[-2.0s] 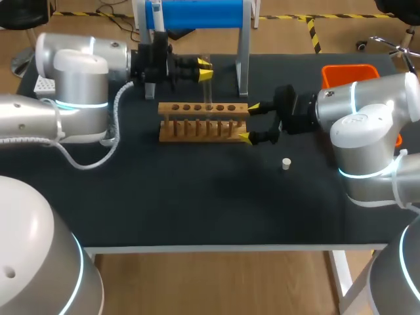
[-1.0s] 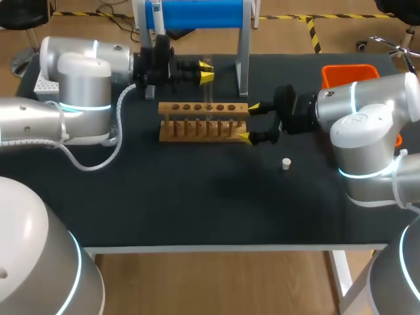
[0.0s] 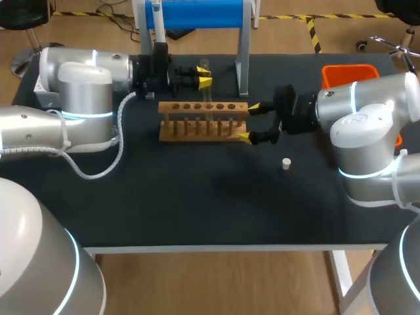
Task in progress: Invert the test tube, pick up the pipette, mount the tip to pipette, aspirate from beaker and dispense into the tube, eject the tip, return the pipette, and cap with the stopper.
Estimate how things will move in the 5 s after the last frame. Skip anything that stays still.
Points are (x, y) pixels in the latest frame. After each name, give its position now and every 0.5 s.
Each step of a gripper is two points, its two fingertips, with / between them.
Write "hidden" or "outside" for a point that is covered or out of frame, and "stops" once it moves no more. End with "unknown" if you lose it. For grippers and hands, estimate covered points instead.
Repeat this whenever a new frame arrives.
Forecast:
clear glass test tube: (207, 92) (208, 94) (208, 96) (208, 97) (208, 98) stops
robot's left gripper: (211, 75)/(212, 79) (211, 77)/(212, 82) (212, 79)/(213, 83) (212, 80)/(213, 84) (213, 82)/(214, 86) (214, 83)/(215, 88) (212, 79)/(215, 94) (203, 72)/(208, 92) (173, 70)/(181, 88) (166, 71)/(176, 90) (95, 71)/(114, 83)

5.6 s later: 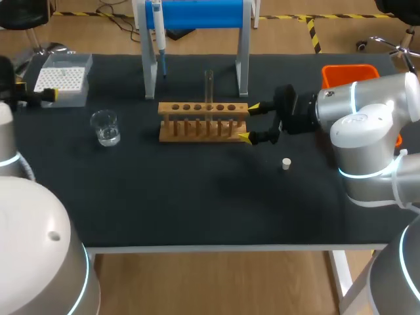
robot's left gripper: (27, 86)/(56, 91) (30, 85)/(61, 90) (27, 86)/(58, 91) (35, 73)/(65, 75) (45, 67)/(73, 68) (56, 66)/(71, 66) (54, 66)/(68, 65) (52, 69)/(69, 68) (53, 70)/(68, 69) (54, 69)/(67, 69) (56, 68)/(66, 68)

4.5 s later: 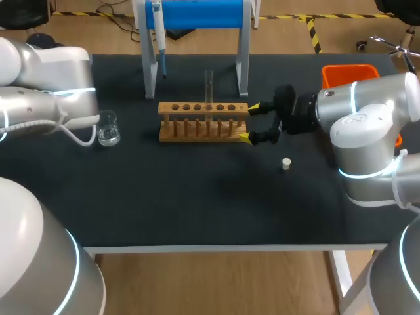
robot's left gripper: (54, 69)/(67, 69) (56, 68)/(66, 68) (58, 68)/(65, 68) (58, 69)/(65, 69) (61, 69)/(63, 69) (62, 66)/(64, 66) (58, 57)/(60, 57) (56, 46)/(58, 46) (79, 36)/(81, 37) (78, 38)/(80, 39) (91, 29)/(93, 30)

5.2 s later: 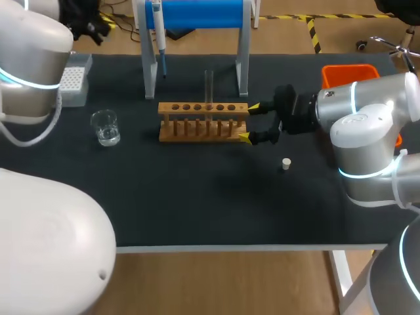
translucent blue pipette tip: hidden hidden (157, 58) (168, 64) (185, 75) (188, 83) (184, 87) stops
robot's left gripper: (112, 25)/(114, 27) (157, 45)/(158, 47) (161, 46)/(161, 48) (169, 52)/(170, 54) (199, 69)/(199, 71) (191, 74)/(191, 76) stops
robot's right gripper: (238, 137)/(246, 114) (238, 137)/(246, 114) (238, 137)/(246, 114) (238, 137)/(246, 114) (238, 137)/(246, 114) (238, 137)/(246, 114) (238, 137)/(246, 114) (239, 132)/(245, 109) (250, 126)/(248, 99) (231, 118)/(228, 91) (207, 107)/(207, 81)

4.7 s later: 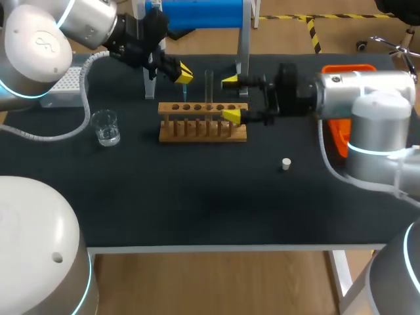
translucent blue pipette tip: (184, 87) (184, 87) (184, 87) (184, 87) (184, 87) (184, 87) (186, 88) (194, 89) (202, 90) (246, 96) (299, 103)
robot's left gripper: (191, 77)/(191, 78) (191, 77)/(191, 78) (191, 77)/(191, 78) (191, 77)/(191, 78) (191, 77)/(191, 78) (191, 77)/(191, 78) (191, 77)/(191, 78) (191, 76)/(191, 78) (190, 69)/(193, 86) (189, 66)/(193, 89) (189, 66)/(193, 89)
robot's right gripper: (220, 112)/(219, 86) (201, 106)/(201, 80) (188, 105)/(189, 80) (179, 103)/(179, 78) (175, 102)/(175, 77) (172, 100)/(172, 78) (171, 94)/(171, 83) (171, 89)/(171, 87) (182, 89)/(182, 87) (230, 90)/(230, 88) (283, 104)/(283, 102)

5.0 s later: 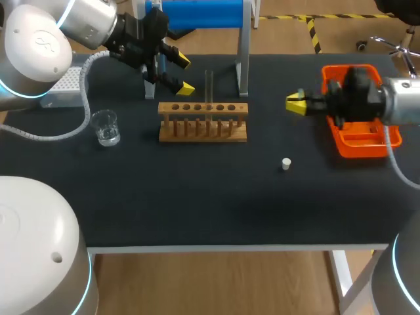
translucent blue pipette tip: (299, 103) (319, 119) (316, 122) stops
robot's left gripper: (189, 66)/(193, 89) (189, 66)/(193, 89) (189, 66)/(193, 89) (177, 60)/(184, 82) (121, 47)/(140, 64) (121, 47)/(140, 63) (122, 35)/(147, 47) (128, 30)/(156, 38) (135, 27)/(164, 33) (141, 25)/(170, 30) (144, 25)/(173, 30)
robot's right gripper: (283, 104)/(283, 102) (304, 120)/(304, 119) (302, 124)/(302, 123) stops

